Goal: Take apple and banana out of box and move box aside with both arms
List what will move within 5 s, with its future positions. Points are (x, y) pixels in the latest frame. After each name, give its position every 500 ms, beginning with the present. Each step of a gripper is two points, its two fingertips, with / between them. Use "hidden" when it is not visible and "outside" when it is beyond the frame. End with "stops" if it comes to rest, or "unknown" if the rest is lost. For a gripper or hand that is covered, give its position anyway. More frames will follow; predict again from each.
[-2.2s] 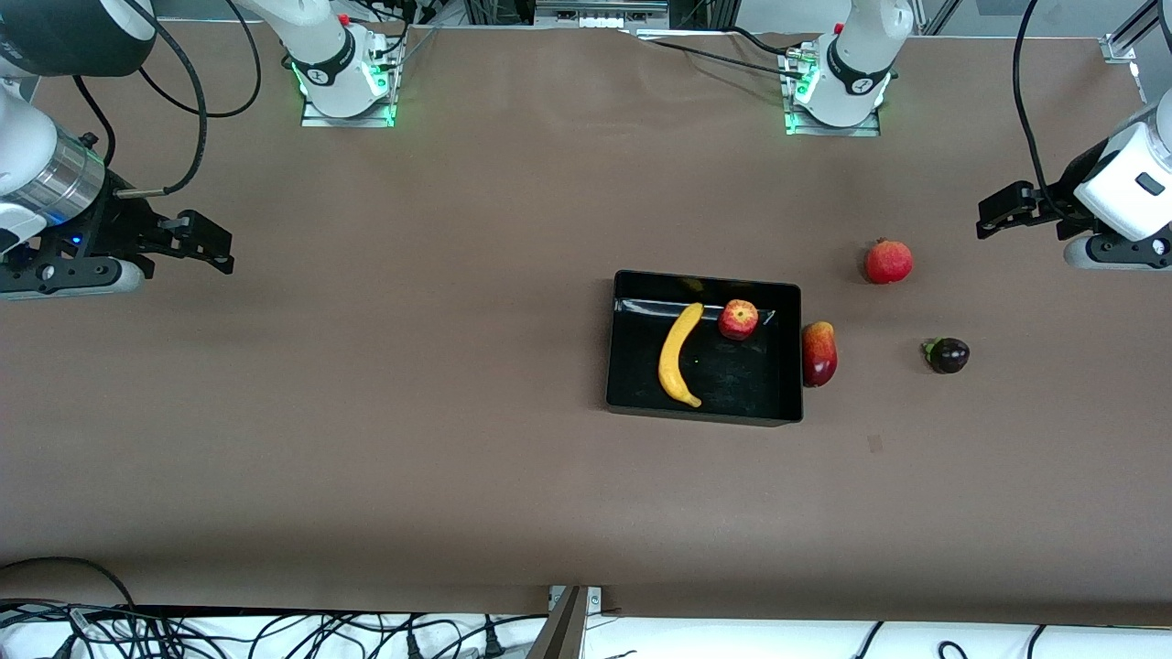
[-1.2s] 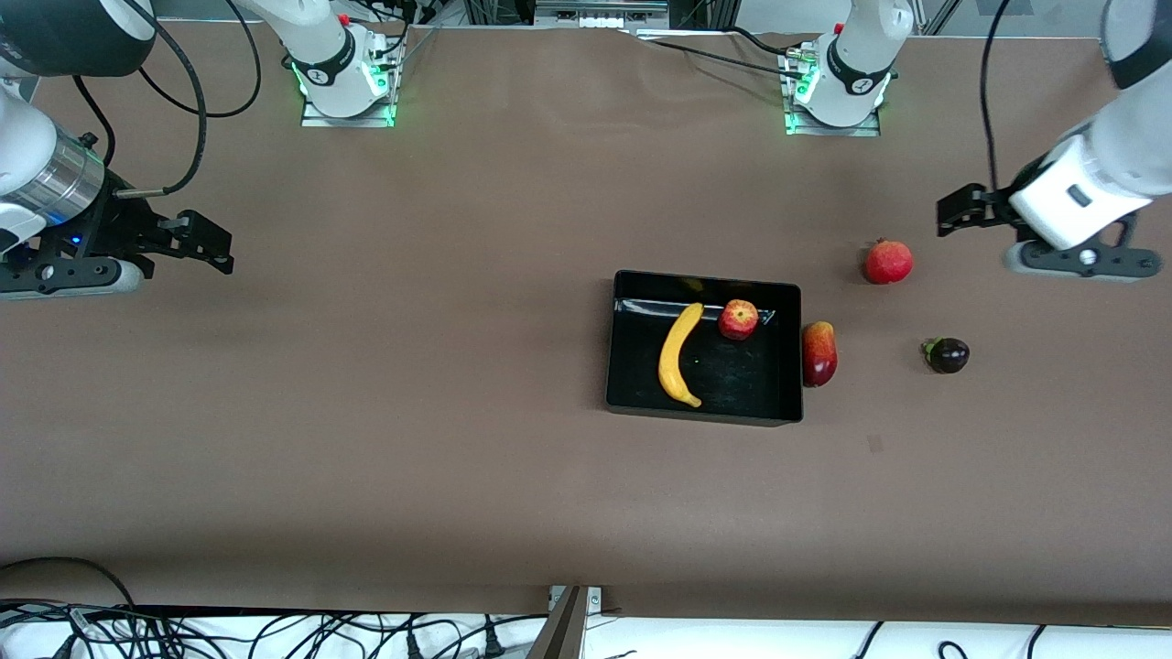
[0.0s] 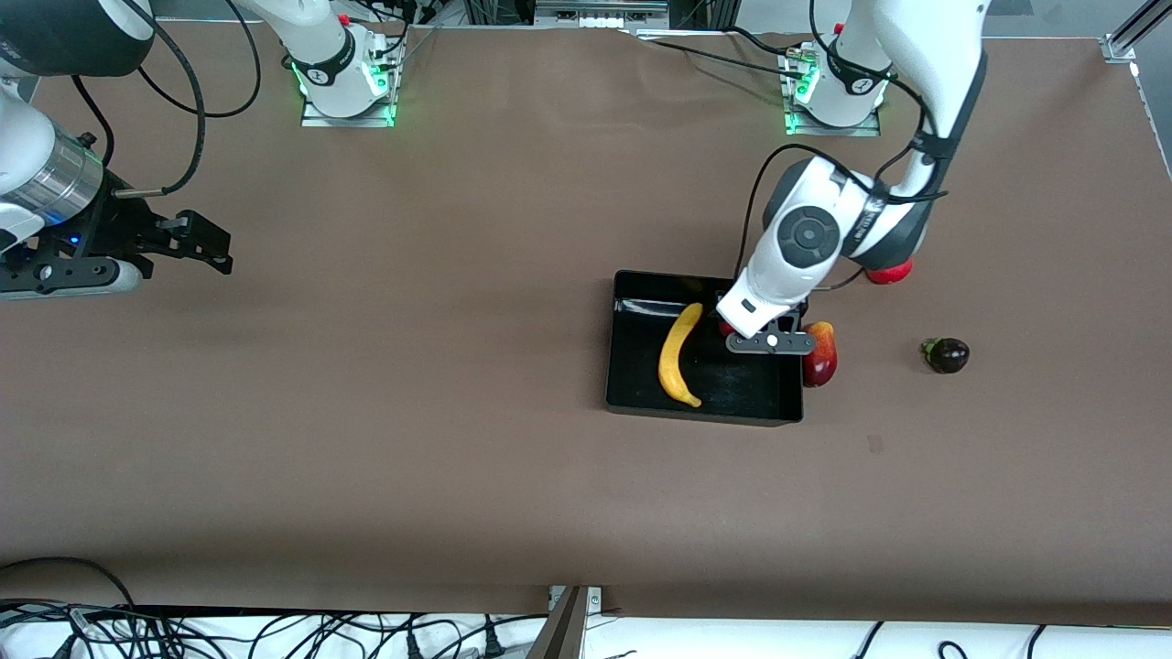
small red-yellow apple: (738, 318) hidden (738, 318) hidden hidden hidden (853, 298) hidden (853, 298) hidden hidden
yellow banana: (678, 355) (678, 355) (678, 355) (678, 355) (678, 355) (678, 355) (678, 355) (678, 355) (683, 355) (711, 355) (738, 355)
robot's left gripper: (723, 317)/(774, 317) (708, 315)/(756, 316) (715, 320)/(750, 320) (768, 317)/(809, 316) (855, 303)/(894, 309) (834, 296)/(868, 303) (835, 309)/(886, 321) (740, 328)/(795, 337) (659, 341)/(708, 348) (662, 340)/(699, 346) (680, 351)/(697, 354)

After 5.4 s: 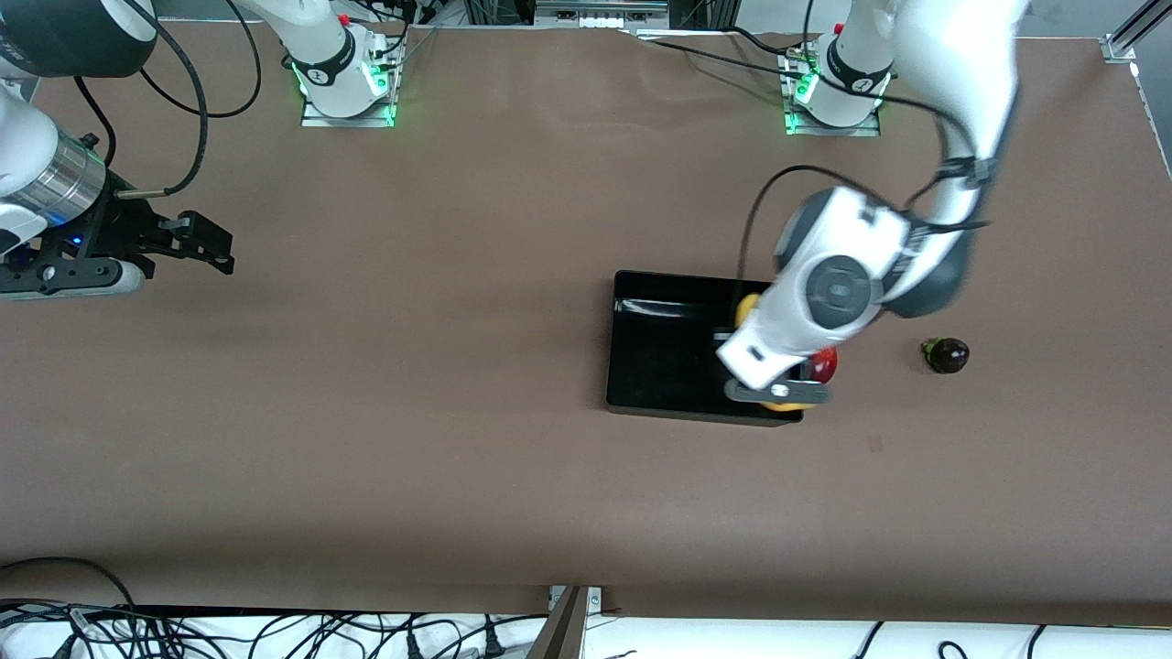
yellow banana: (760, 355) (828, 369) (897, 382) stops
black rectangular box: (705, 348) (705, 348) (705, 348) (705, 348) (705, 348) (705, 348) (705, 348) (705, 348) (705, 348) (705, 348) (639, 352)
robot's left gripper: (733, 349)/(753, 349) (881, 352)/(900, 355) (881, 368)/(898, 373) (872, 373)/(911, 387) (930, 341)/(991, 355) (978, 284)/(1054, 292) (1002, 230)/(1075, 233) (987, 229)/(1060, 232) stops
robot's right gripper: (155, 272)/(228, 268) (155, 272)/(227, 268) (155, 272)/(227, 268) (155, 272)/(227, 268) (157, 273)/(229, 268) (211, 273)/(278, 262) (375, 280)/(438, 270) (532, 301)/(585, 307) (583, 319)/(630, 330) (601, 332)/(620, 336) (587, 340)/(590, 341)

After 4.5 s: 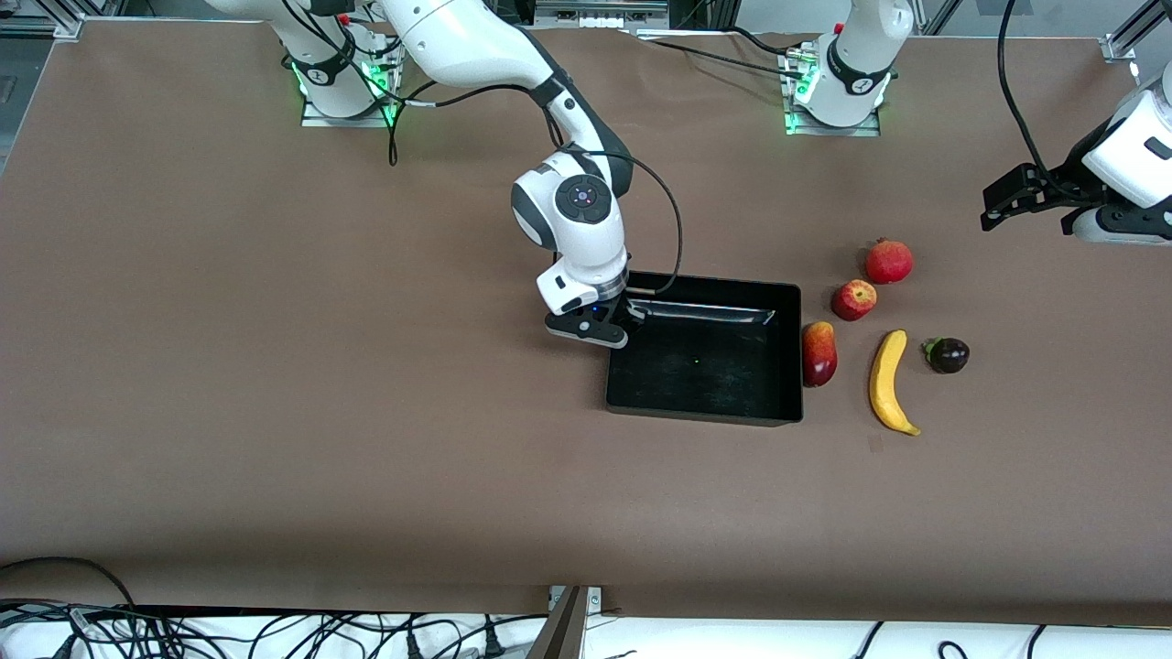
black rectangular box: (705, 348) (635, 352) (564, 357) (467, 344) (414, 337) (401, 333) stops
robot's right gripper: (602, 333)/(619, 336) (583, 341)/(586, 342) (463, 350)/(466, 350) (354, 334)/(358, 333) (315, 337)/(318, 336) (310, 333)/(313, 333) (310, 333)/(313, 333) (307, 336)/(310, 336) (310, 333)/(312, 333) (304, 334)/(334, 331) (269, 318)/(323, 310)

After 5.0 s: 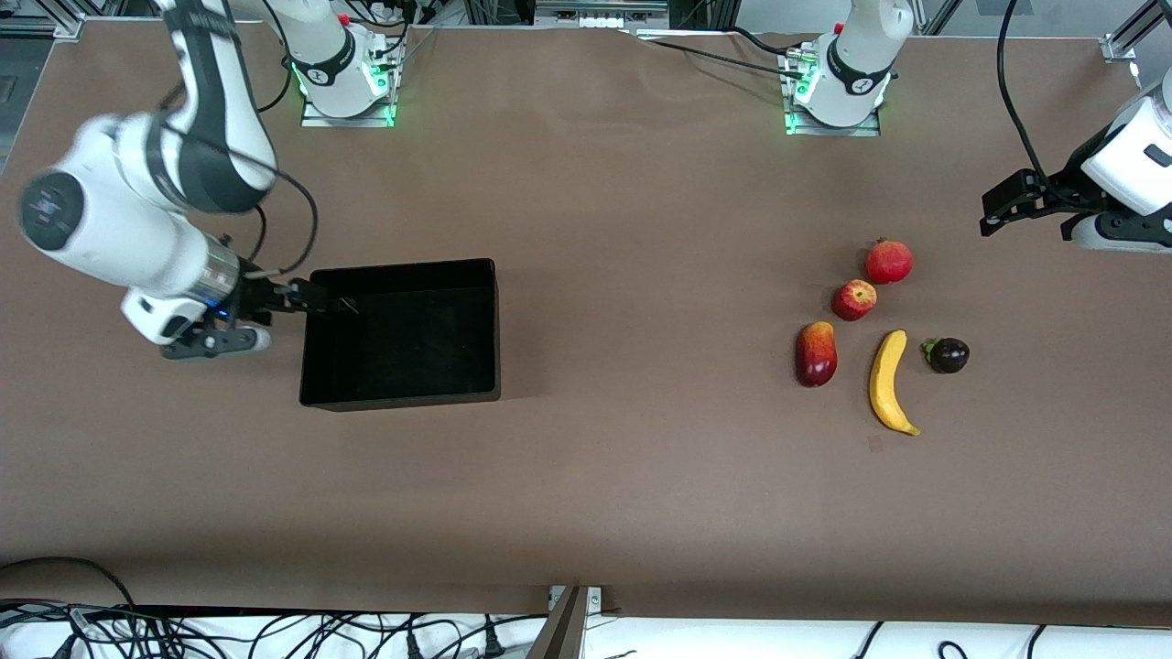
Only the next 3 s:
robot's right gripper: (269, 318)/(323, 310) (195, 261)/(263, 251) (168, 245)/(239, 232) (138, 228)/(210, 213) (124, 229)/(195, 215) stops

